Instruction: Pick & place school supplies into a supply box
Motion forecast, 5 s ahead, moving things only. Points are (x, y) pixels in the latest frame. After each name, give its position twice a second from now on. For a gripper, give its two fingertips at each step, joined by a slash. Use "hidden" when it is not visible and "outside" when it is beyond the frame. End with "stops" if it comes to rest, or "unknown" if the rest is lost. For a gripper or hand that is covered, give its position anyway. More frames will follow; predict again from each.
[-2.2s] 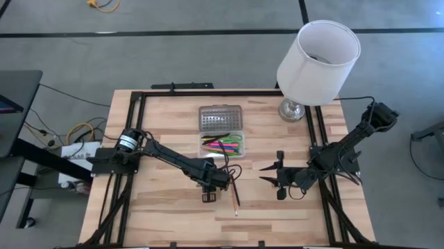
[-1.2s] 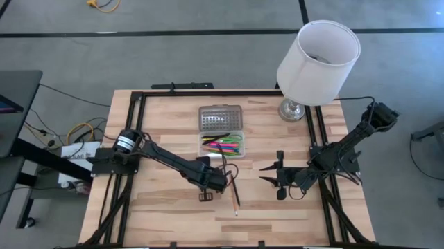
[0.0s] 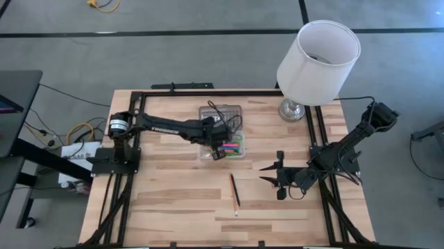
black pencil: (235, 190) (235, 190) (235, 190) (235, 190) (235, 190) (235, 190) (235, 190) (235, 190) hidden (243, 187) (244, 187)
orange pencil with eraser: (233, 195) (233, 195) (233, 195) (233, 195) (233, 195) (233, 195) (233, 195) (233, 195) (223, 198) (216, 201) (212, 202)
robot's left gripper: (219, 139)/(220, 140) (219, 135)/(220, 138) (220, 147)/(221, 154) (214, 175)/(214, 181) (202, 182)/(204, 188) (195, 180)/(197, 186) stops
robot's right gripper: (259, 177)/(259, 171) (260, 176)/(259, 171) (257, 174)/(257, 168) (249, 176)/(249, 171) (232, 188)/(233, 182) (234, 186)/(237, 182) (235, 185)/(238, 180) (235, 187)/(238, 182) (237, 188)/(239, 183) (245, 187)/(246, 183) (246, 185)/(246, 184)

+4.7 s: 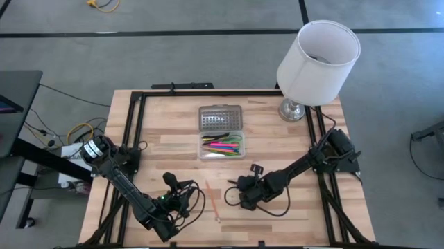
black pencil: (243, 187) (244, 187) (244, 186) (245, 185) (247, 184) (242, 165) (235, 150) (229, 147) (222, 143) stops
robot's left gripper: (193, 181)/(196, 186) (192, 180)/(194, 186) (188, 178)/(190, 184) (187, 178)/(189, 183) (185, 177)/(188, 182) (183, 176)/(185, 182) (183, 176)/(185, 182) (183, 177)/(185, 182) (185, 178)/(187, 184) (203, 187)/(203, 193) (208, 205)/(205, 211)
robot's right gripper: (246, 186)/(246, 184) (246, 185)/(246, 184) (245, 188)/(245, 186) (245, 188)/(245, 187) (247, 186)/(247, 185) (243, 169)/(243, 169) (227, 144)/(227, 144) (227, 143)/(228, 140) (228, 158)/(229, 153) (242, 178)/(241, 172) (251, 192)/(250, 186)

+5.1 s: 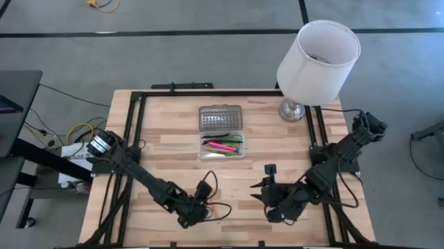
orange pencil with eraser: (212, 202) (212, 202) (212, 202) (211, 199) (211, 196) (213, 196) (213, 196) (213, 196) (214, 192) (217, 175) (219, 157)
robot's left gripper: (209, 204)/(206, 210) (215, 203)/(211, 208) (216, 200)/(212, 205) (213, 198)/(210, 202) (213, 197)/(212, 198) (212, 194)/(212, 194) (211, 195)/(210, 197) (211, 195)/(211, 195) (214, 193)/(214, 193) (217, 179)/(217, 180) (223, 147)/(223, 148)
robot's right gripper: (251, 194)/(251, 187) (258, 205)/(257, 198) (264, 212)/(263, 205) stops

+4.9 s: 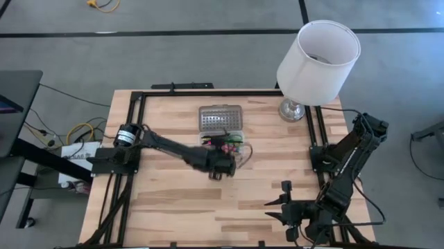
orange pencil with eraser: (219, 161) (219, 139) (219, 140) (219, 140) (219, 140) (219, 140) (219, 140) (219, 140) (219, 141) (219, 143) (219, 144)
robot's left gripper: (223, 155)/(223, 156) (223, 137)/(223, 138) (221, 138)/(221, 142) (214, 135)/(214, 140) (186, 132)/(187, 137) (174, 135)/(175, 140) (174, 135)/(175, 140) (175, 135)/(176, 140) stops
robot's right gripper: (266, 212)/(265, 205) (266, 212)/(265, 205) (258, 198)/(258, 191) (243, 165)/(245, 159) (217, 148)/(219, 143) (212, 140)/(215, 136) (211, 143)/(214, 139) (215, 150)/(217, 146) (217, 157)/(218, 152) (221, 167)/(222, 162) (223, 158)/(223, 153)

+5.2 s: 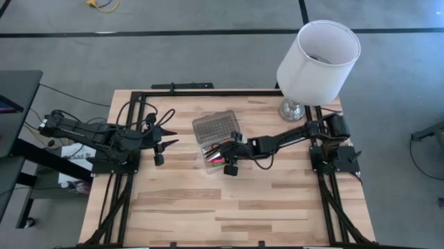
orange pencil: (221, 151) (221, 151) (221, 151) (222, 152) (224, 158) (227, 163) hidden hidden hidden (236, 178) (236, 178)
black pencil: (220, 147) (220, 147) (220, 147) (220, 148) (222, 154) (224, 160) hidden hidden hidden (232, 176) (232, 176)
clear plastic supply box: (221, 142) (221, 142) (221, 142) (221, 142) (222, 147) (222, 155) (223, 161) (224, 167) stops
robot's left gripper: (178, 133)/(179, 139) (177, 133)/(179, 138) (178, 133)/(179, 138) (179, 136)/(180, 141) (180, 136)/(181, 141) (180, 136)/(181, 141) (180, 136)/(181, 141) (180, 136)/(181, 141) (185, 143)/(186, 147) stops
robot's right gripper: (221, 156)/(222, 151) (219, 136)/(223, 132) (216, 131)/(219, 127) (211, 138)/(213, 134) (212, 145)/(214, 141) (215, 164)/(216, 159) (217, 173)/(217, 167) (217, 174)/(217, 169) (221, 177)/(220, 172) (219, 167)/(218, 162) (217, 170)/(217, 165)

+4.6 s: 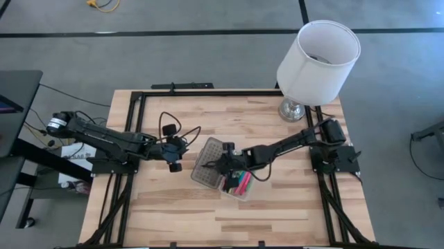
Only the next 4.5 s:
robot's right gripper: (219, 168)/(218, 163) (217, 170)/(217, 164) (217, 169)/(217, 164) (220, 169)/(219, 163) (221, 166)/(221, 165) (224, 168)/(224, 167) (227, 170)/(227, 169) (234, 173)/(234, 172) (251, 181)/(251, 181) (250, 177)/(249, 174)

